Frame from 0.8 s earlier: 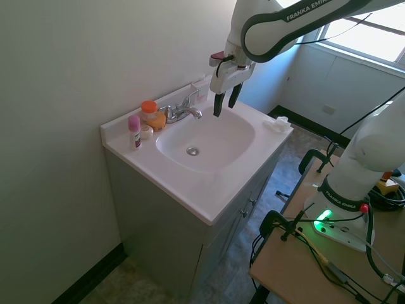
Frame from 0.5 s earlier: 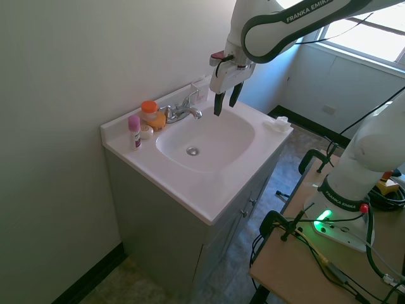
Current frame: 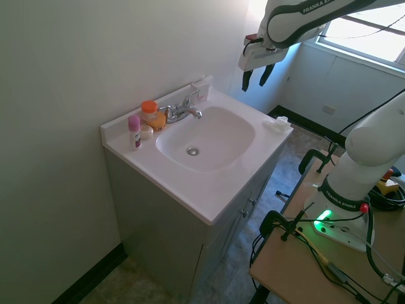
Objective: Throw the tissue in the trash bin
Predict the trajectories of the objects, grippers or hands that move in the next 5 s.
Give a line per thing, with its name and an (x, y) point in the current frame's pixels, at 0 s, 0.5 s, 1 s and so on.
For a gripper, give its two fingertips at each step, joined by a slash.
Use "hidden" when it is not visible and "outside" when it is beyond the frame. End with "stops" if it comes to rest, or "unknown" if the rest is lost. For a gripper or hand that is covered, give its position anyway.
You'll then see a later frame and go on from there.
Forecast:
crumpled white tissue: (278, 124) (278, 124) (278, 124) (278, 124) (279, 125) (278, 114) (276, 100) (272, 97) (266, 99) (260, 101) hidden
gripper: (260, 84)/(245, 89) (285, 100)/(270, 106) (286, 116)/(272, 123) (282, 118)/(268, 124) (278, 121)/(270, 124) (273, 120)/(270, 121) (271, 96)/(271, 96) (273, 75)/(273, 75) (262, 94)/(262, 94) (261, 95)/(259, 94) (267, 86)/(260, 84)

